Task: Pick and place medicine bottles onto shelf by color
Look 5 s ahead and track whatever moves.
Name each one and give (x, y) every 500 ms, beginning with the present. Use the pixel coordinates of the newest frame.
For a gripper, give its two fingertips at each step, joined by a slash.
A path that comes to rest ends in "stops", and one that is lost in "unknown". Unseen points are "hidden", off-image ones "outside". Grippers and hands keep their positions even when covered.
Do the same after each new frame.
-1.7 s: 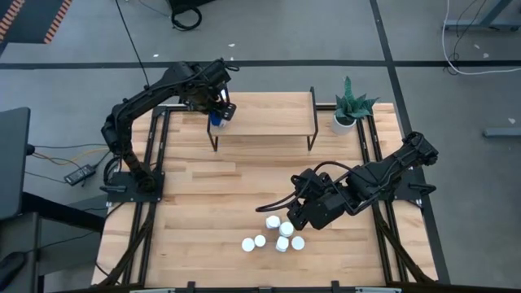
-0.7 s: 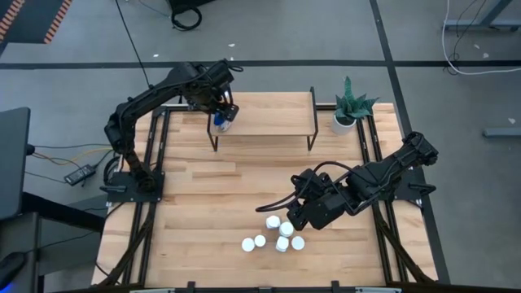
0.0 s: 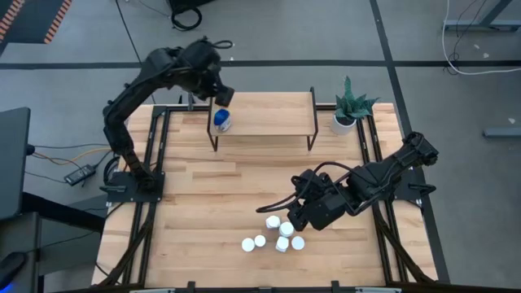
robot's left gripper: (217, 97)/(229, 102) (234, 138)/(241, 150) (221, 165)/(229, 178) (241, 193)/(246, 206) (257, 210)/(258, 221) (249, 208)/(250, 215) (244, 206)/(244, 212) (245, 209)/(245, 212) (244, 212)/(244, 216) (243, 215)/(243, 218) (242, 217)/(241, 221)
robot's right gripper: (286, 207)/(295, 197) (291, 218)/(298, 205) (291, 239)/(298, 224) (302, 253)/(306, 236) (299, 251)/(301, 233) (302, 257)/(304, 240) (295, 250)/(299, 233) (295, 252)/(299, 236) (295, 250)/(299, 234) (295, 254)/(299, 238) (293, 260)/(297, 243)

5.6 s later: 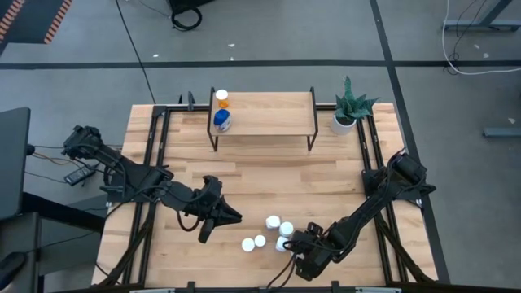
robot's left gripper: (242, 217)/(241, 221) (242, 218)/(241, 221) (242, 217)/(241, 221) (233, 211)/(232, 213) (217, 202)/(216, 205) (217, 201)/(216, 202) (220, 189)/(219, 191) stops
robot's right gripper: (294, 261)/(299, 246) (294, 259)/(298, 247) (293, 258)/(297, 244) (274, 217)/(282, 205) (268, 150)/(278, 142) (289, 108)/(300, 104) (294, 96)/(305, 92) (293, 96)/(304, 93) (293, 94)/(304, 91) (293, 98)/(304, 95) (293, 100)/(303, 97)

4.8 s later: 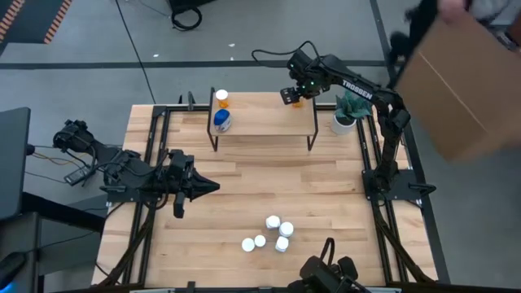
robot's right gripper: (292, 100)/(303, 97) (292, 100)/(304, 96) (293, 96)/(307, 91) (279, 132)/(292, 124) (275, 194)/(288, 182) (269, 227)/(280, 214) (272, 228)/(272, 210) (271, 231)/(270, 214) (274, 231)/(273, 214) (272, 228)/(272, 211) (272, 233)/(272, 216)

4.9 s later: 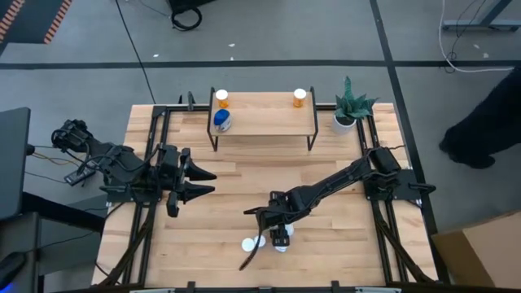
robot's left gripper: (217, 177)/(215, 188) (217, 177)/(215, 188) (217, 178)/(216, 188) (217, 178)/(216, 188) (217, 178)/(215, 188) (217, 171)/(216, 182) (216, 163)/(217, 173) stops
robot's right gripper: (272, 232)/(271, 215) (273, 232)/(273, 217) (272, 230)/(272, 218) (261, 200)/(264, 190) (263, 126)/(270, 119) (272, 96)/(279, 90) stops

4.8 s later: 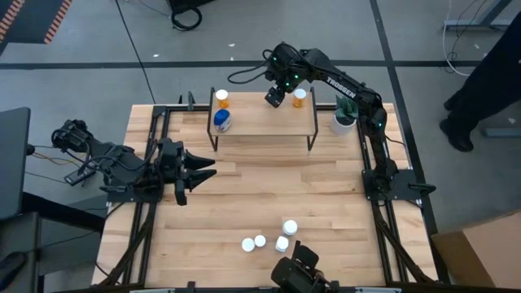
robot's left gripper: (215, 161)/(217, 170) (215, 162)/(217, 170) (215, 162)/(217, 171) (215, 162)/(217, 171) (215, 162)/(217, 171) (216, 168)/(217, 177) (217, 175)/(216, 185) (215, 179)/(214, 189) stops
robot's right gripper: (271, 98)/(277, 91) (271, 97)/(277, 90) (271, 98)/(278, 89) (271, 108)/(278, 99) (267, 162)/(274, 151) (277, 224)/(285, 212) (287, 237)/(298, 229) (285, 227)/(299, 219) (284, 231)/(300, 222) (283, 234)/(299, 225) (285, 234)/(297, 227)

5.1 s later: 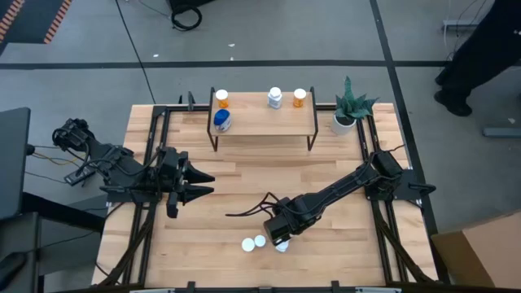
round white medicine bottle: (289, 228) (279, 206) (277, 178) (281, 144) (283, 118) hidden hidden (308, 125) (304, 122) (300, 119) (299, 119)
robot's left gripper: (215, 179)/(214, 189) (215, 179)/(214, 189) (215, 179)/(214, 189) (215, 179)/(214, 189) (215, 178)/(215, 188) (215, 176)/(215, 186) (215, 170)/(215, 179) stops
robot's right gripper: (286, 233)/(296, 227) (277, 224)/(287, 217) (274, 167)/(284, 161) (276, 127)/(287, 123) (280, 119)/(290, 115) (286, 114)/(294, 107) (311, 130)/(319, 122) (305, 125)/(314, 118) (301, 123)/(310, 117) (299, 118)/(308, 112) (298, 119)/(308, 113)

